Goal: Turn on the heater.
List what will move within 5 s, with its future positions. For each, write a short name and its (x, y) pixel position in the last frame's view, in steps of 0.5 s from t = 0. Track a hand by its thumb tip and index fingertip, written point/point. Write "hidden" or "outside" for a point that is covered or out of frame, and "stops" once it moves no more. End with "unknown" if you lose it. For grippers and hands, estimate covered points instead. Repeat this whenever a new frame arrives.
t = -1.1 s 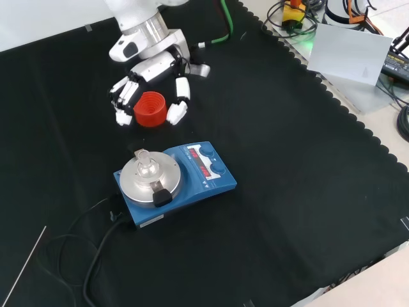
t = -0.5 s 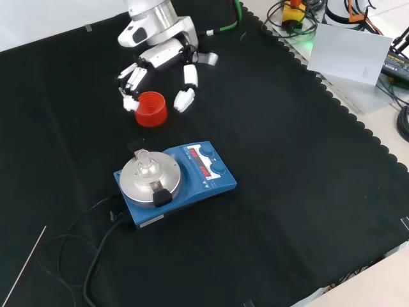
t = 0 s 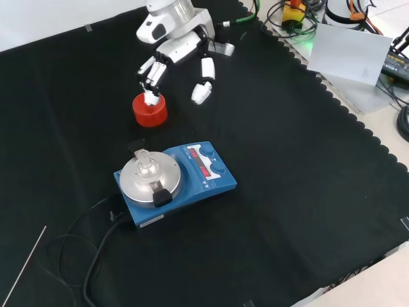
white and black robot hand: (197, 102)/(152, 104) (206, 104)/(165, 111) (214, 111)/(176, 122) (217, 109)/(187, 130) (220, 109)/(198, 137) (227, 115)/(208, 147) (230, 120)/(212, 152) (233, 124)/(216, 156) (236, 127)/(220, 160) (239, 129)/(222, 162) (239, 129)/(222, 163)

